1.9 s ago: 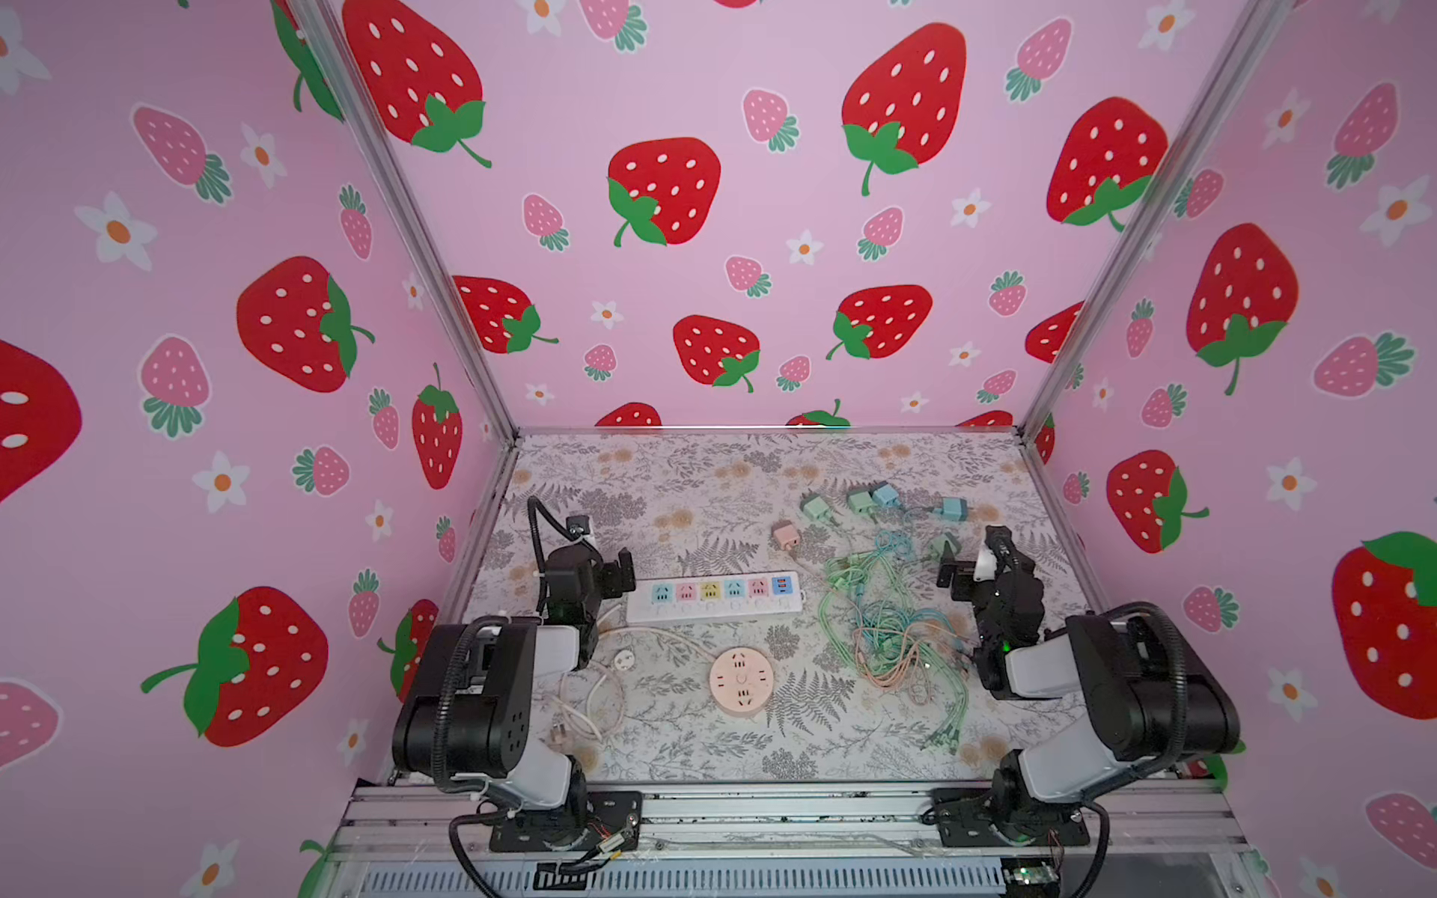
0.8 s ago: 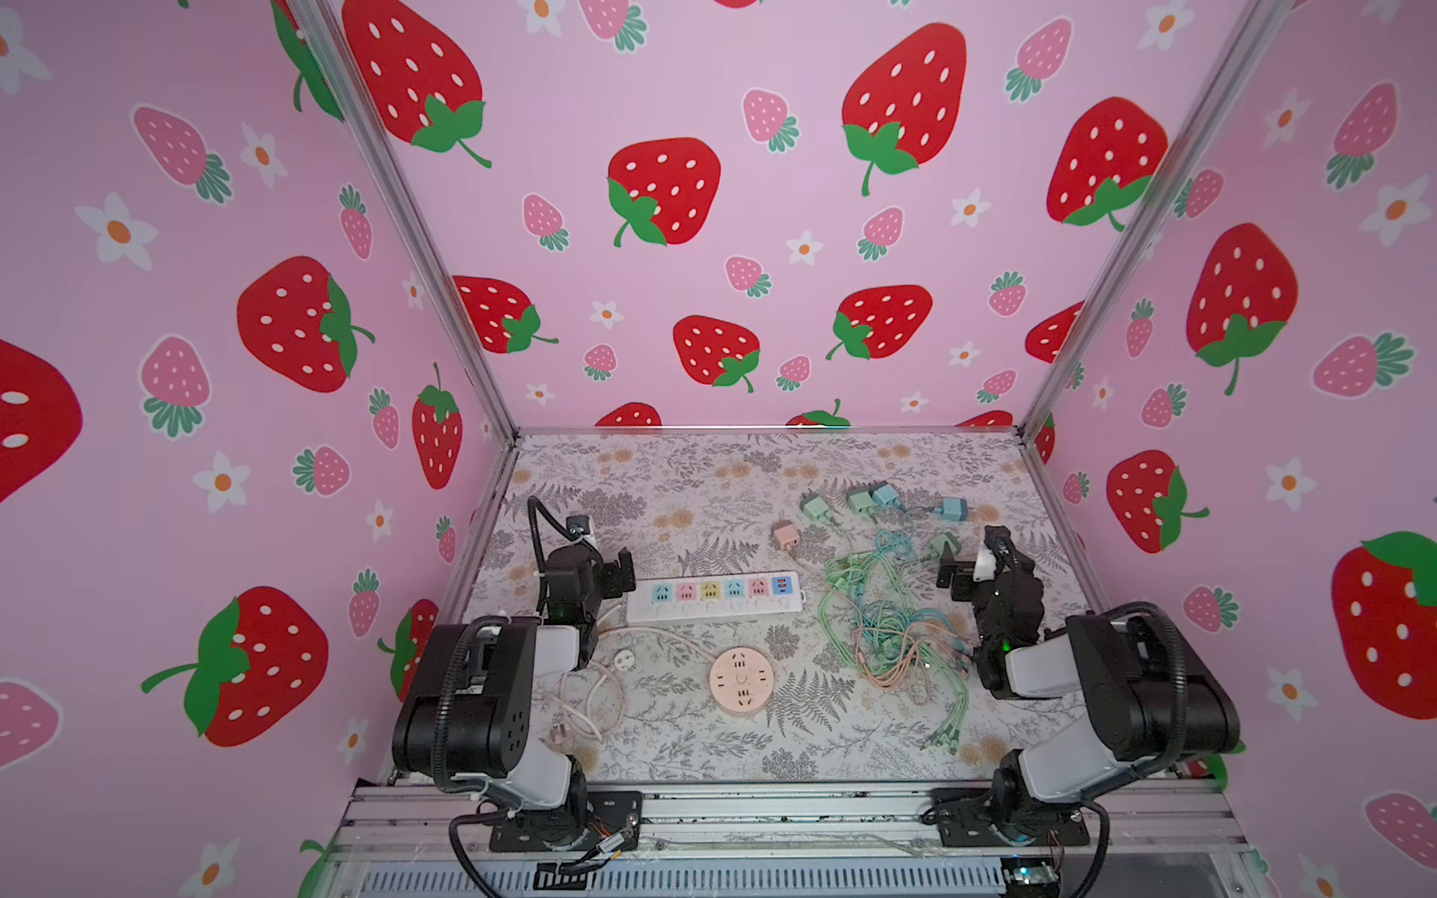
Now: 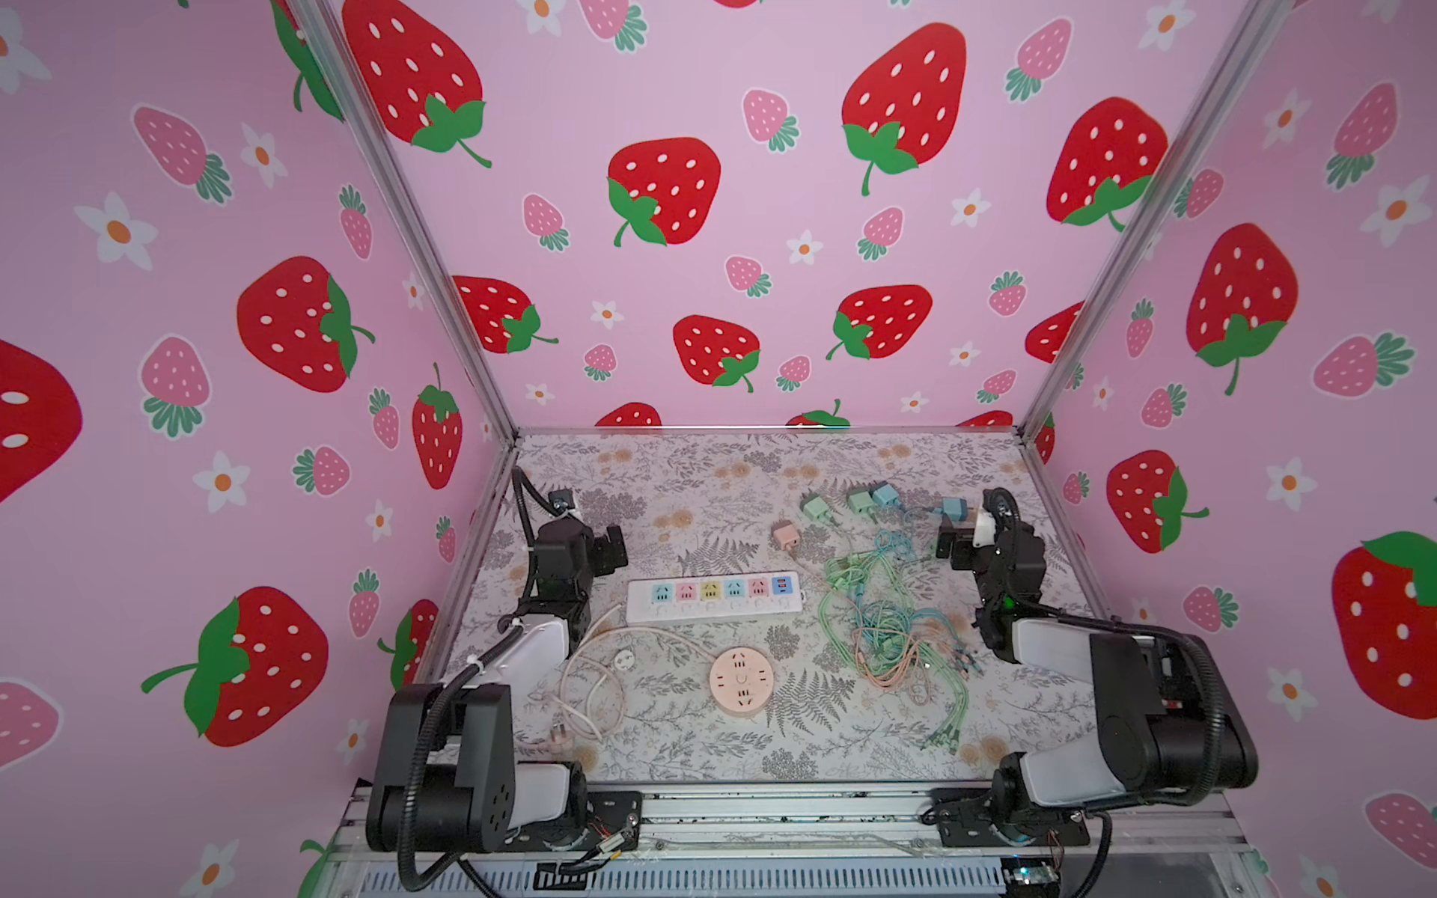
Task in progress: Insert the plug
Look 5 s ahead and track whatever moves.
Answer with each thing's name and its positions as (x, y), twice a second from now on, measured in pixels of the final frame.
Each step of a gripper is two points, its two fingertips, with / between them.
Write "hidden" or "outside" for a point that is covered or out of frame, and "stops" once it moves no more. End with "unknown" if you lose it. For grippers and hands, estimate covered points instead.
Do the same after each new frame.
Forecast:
pink plug adapter: (784, 537) (784, 537) (784, 537) (784, 537) (784, 537) (784, 537) (784, 537) (784, 533) (775, 530) (752, 546) (741, 553)
robot's left gripper: (558, 537)/(612, 528) (581, 517)/(638, 511) (596, 545)/(651, 538) (601, 552)/(656, 547) (599, 559)/(655, 555) (599, 559)/(654, 555) (601, 560)/(656, 555) (618, 561)/(669, 555) (650, 551)/(692, 545) (688, 548)/(715, 540) (705, 551)/(722, 545)
robot's right gripper: (944, 515)/(999, 518) (892, 488)/(944, 476) (824, 494)/(867, 474) (783, 514)/(817, 496) (773, 532)/(803, 519) (767, 541)/(794, 530) (773, 544)/(792, 537) (778, 548)/(795, 540) (763, 539)/(776, 525) (738, 563)/(748, 541) (726, 577)/(734, 552)

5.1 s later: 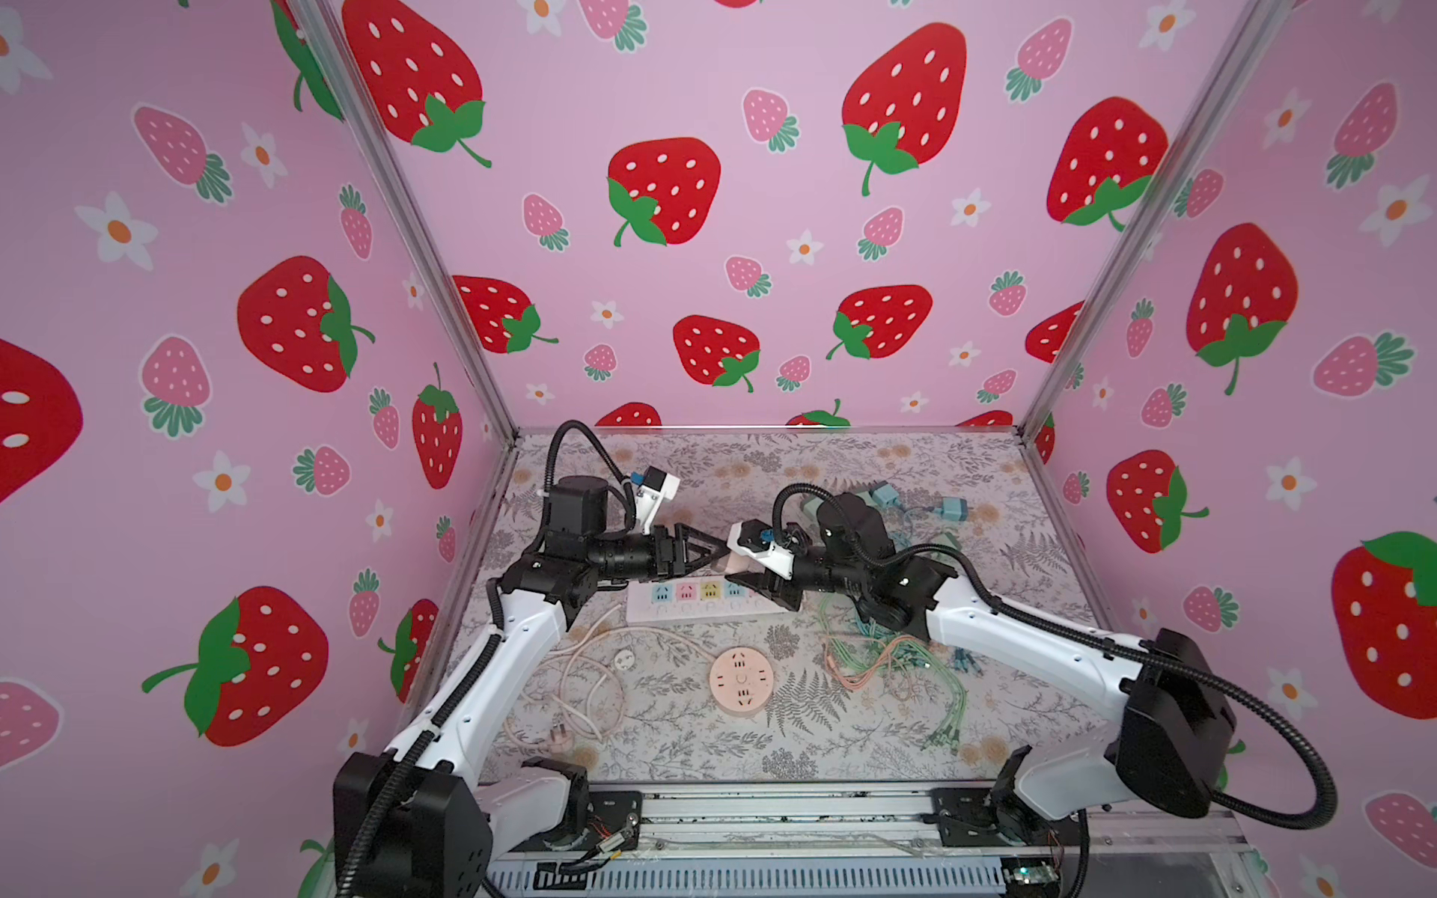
pink plug adapter: (739, 555) (739, 555) (736, 555) (747, 523) (759, 522) (765, 532) (771, 541) (775, 525) (778, 494) (797, 444) (847, 450)
robot's left gripper: (710, 553)/(725, 549) (724, 563)/(730, 561) (721, 556)/(728, 555) (727, 516)/(733, 517) (745, 532)/(750, 539) (755, 547)/(760, 555) (758, 547)/(762, 557) (750, 553)/(758, 567) (691, 545)/(711, 555) (630, 564)/(657, 557) (625, 572)/(652, 563)
robot's right gripper: (726, 577)/(734, 552) (726, 578)/(733, 553) (746, 582)/(761, 542) (774, 607)/(784, 568) (771, 571)/(776, 549) (769, 560)/(768, 543) (771, 554)/(769, 546) (772, 556)/(770, 548) (777, 496)/(780, 488) (791, 439)/(799, 432) (867, 453)/(881, 446)

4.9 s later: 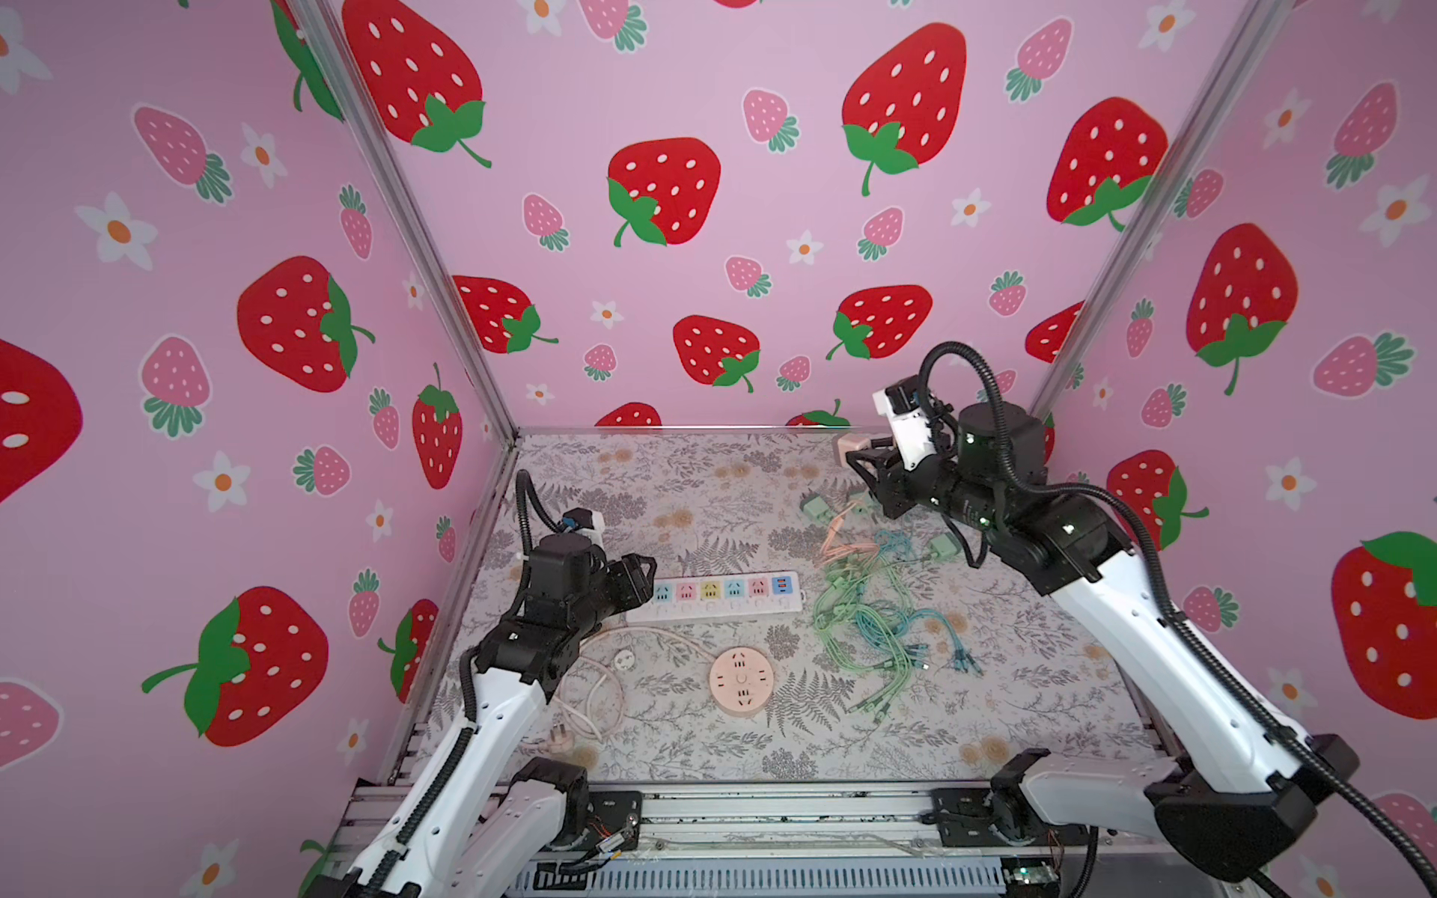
pink plug adapter: (851, 449) (833, 453) (760, 448) (712, 470) (709, 534) (696, 562) (695, 568) (694, 574) hidden hidden hidden
white power strip: (714, 595) (714, 595) (714, 595) (718, 594) (733, 593) (737, 593) stops
robot's left gripper: (626, 571)/(653, 562) (616, 586)/(642, 574) (616, 607)/(638, 592) (627, 610)/(642, 601) (647, 603)/(658, 597) (650, 602)/(660, 596) (652, 601)/(661, 596) (653, 601)/(661, 596) (656, 599)/(664, 595) stops
robot's right gripper: (850, 455)/(863, 448) (832, 459)/(844, 451) (752, 422)/(762, 414) (708, 476)/(716, 467) (706, 545)/(710, 534) (695, 570)/(698, 559) (693, 581)/(696, 569) stops

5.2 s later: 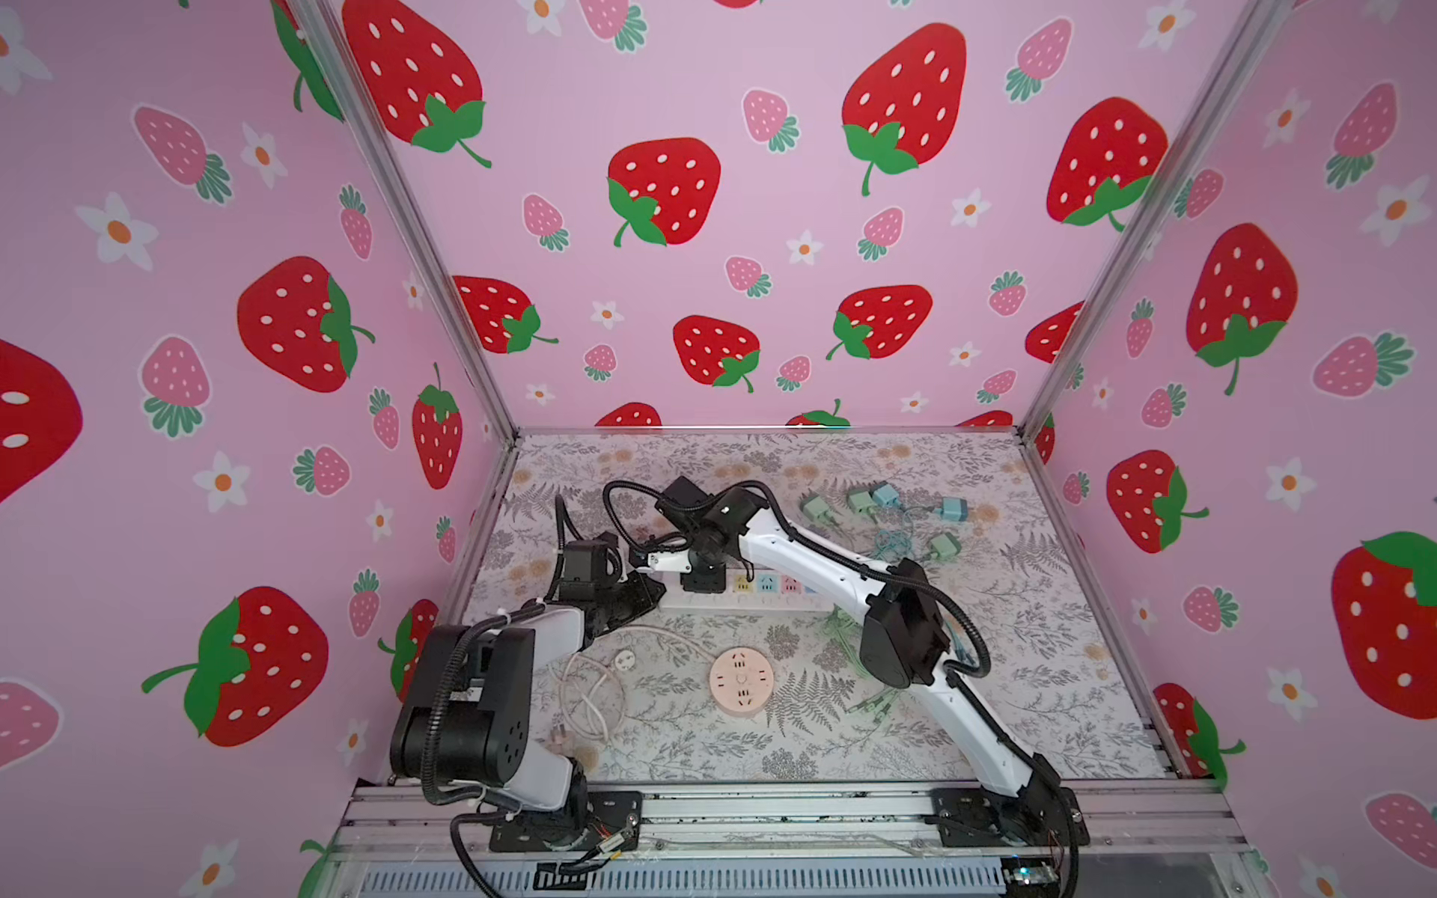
robot's right gripper: (692, 585)/(693, 572) (687, 586)/(688, 573) (689, 584)/(691, 571) (686, 581)/(689, 567) (698, 592)/(704, 564) (716, 597)/(723, 569) (692, 583)/(698, 558) stops

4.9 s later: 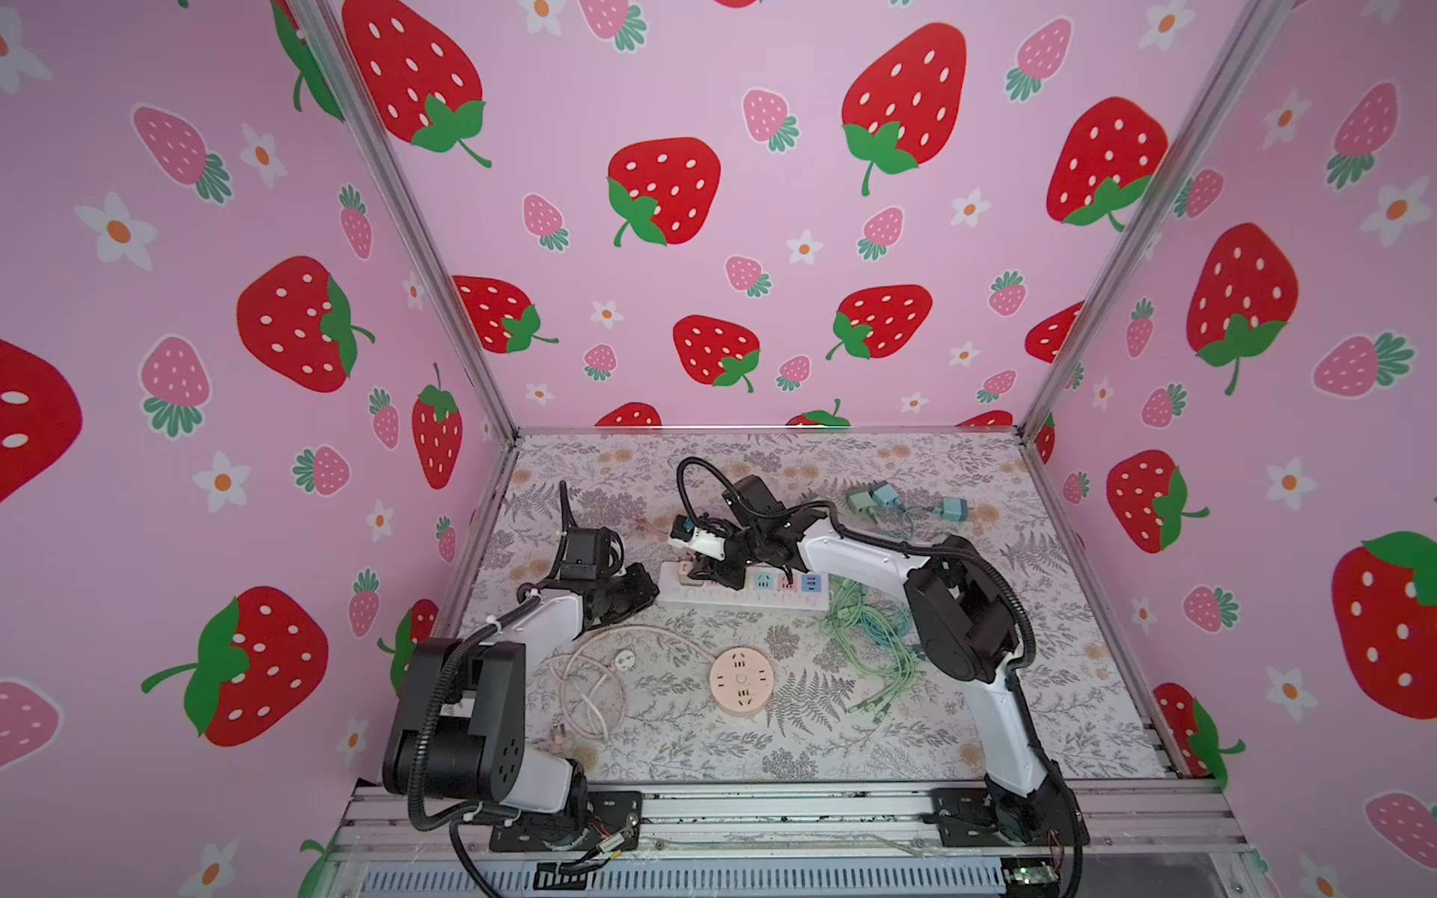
green plug adapter: (815, 510) (815, 510) hidden hidden hidden hidden (815, 510) (817, 512) (822, 496) (798, 519) (761, 552)
robot's left gripper: (652, 592)/(658, 589) (643, 583)/(651, 579) (636, 584)/(648, 577) (628, 579)/(652, 567) (619, 578)/(651, 565) (616, 576)/(649, 564) (616, 577)/(649, 565) (623, 573)/(655, 561) (642, 554)/(669, 544) (691, 537)/(711, 532) (725, 549)/(742, 548)
robot's right gripper: (693, 574)/(696, 563) (694, 579)/(700, 558) (721, 565)/(734, 532) (785, 507)/(812, 484) (803, 509)/(829, 493) (804, 514)/(824, 503) (808, 513)/(822, 505) (813, 521)/(827, 512) (817, 508)/(830, 493) (790, 527)/(798, 506) (760, 567)/(766, 542)

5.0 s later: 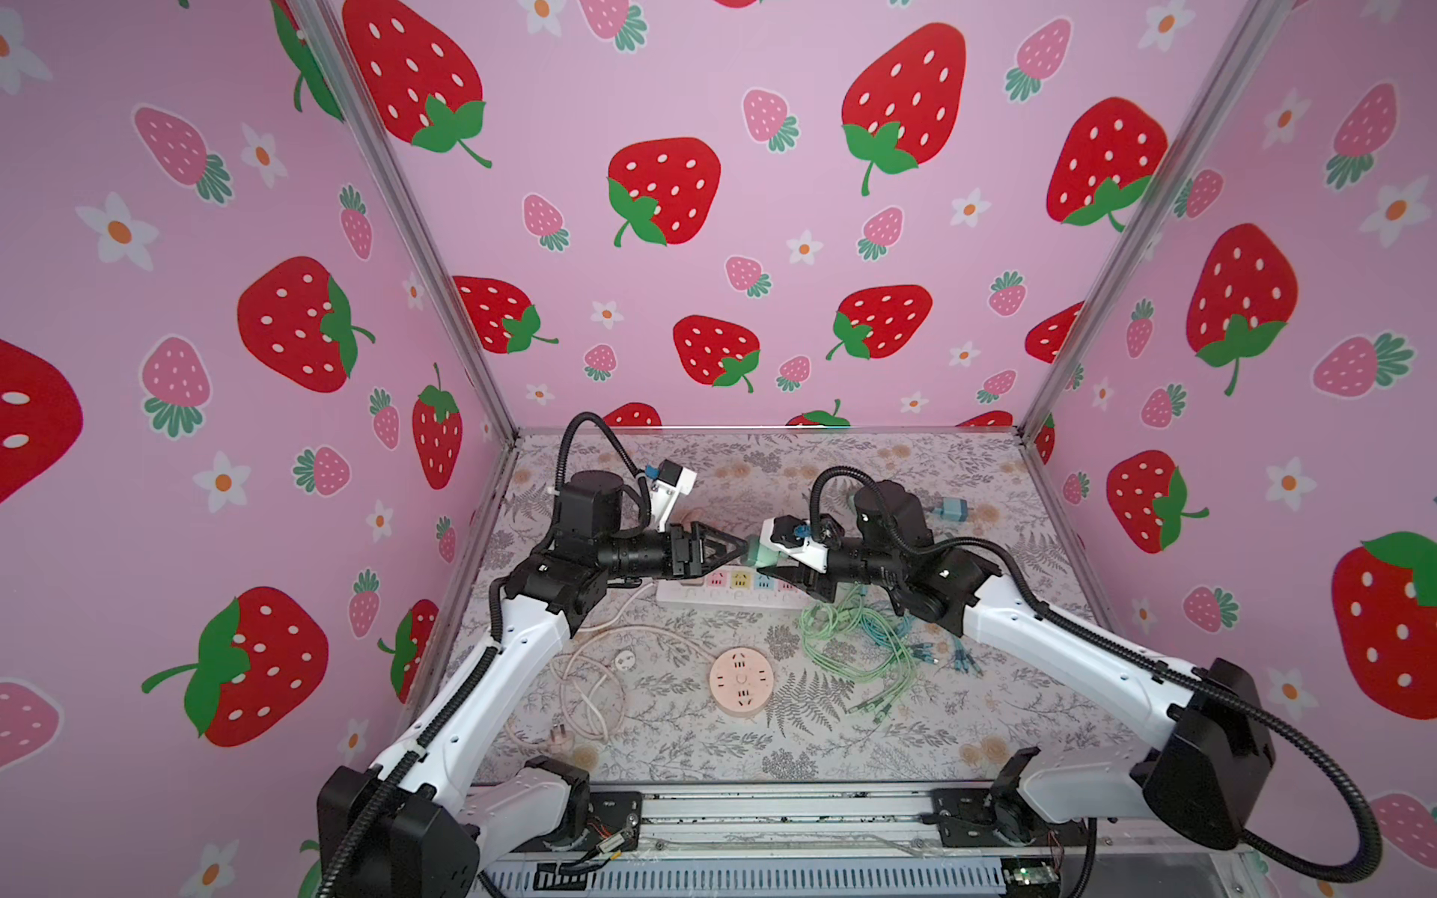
green plug adapter: (761, 552) (757, 557) (754, 557) (761, 538) (771, 520) (783, 528) (788, 542) (792, 547) (793, 548) (786, 545) (781, 525)
robot's left gripper: (725, 549)/(743, 548) (741, 556)/(754, 555) (744, 555)/(751, 555) (748, 549)/(755, 548) (752, 514)/(759, 515) (764, 518)/(768, 523) (770, 537)/(773, 546) (776, 546)/(778, 557) (776, 546)/(779, 558) (772, 544)/(780, 565) (755, 552)/(766, 581)
robot's right gripper: (760, 568)/(766, 542) (751, 576)/(757, 550) (752, 573)/(758, 546) (773, 578)/(794, 529) (804, 581)/(824, 547) (793, 569)/(801, 544) (795, 565)/(793, 541) (795, 562)/(790, 546) (795, 559)/(791, 549) (791, 557)/(789, 547) (789, 530)/(790, 519)

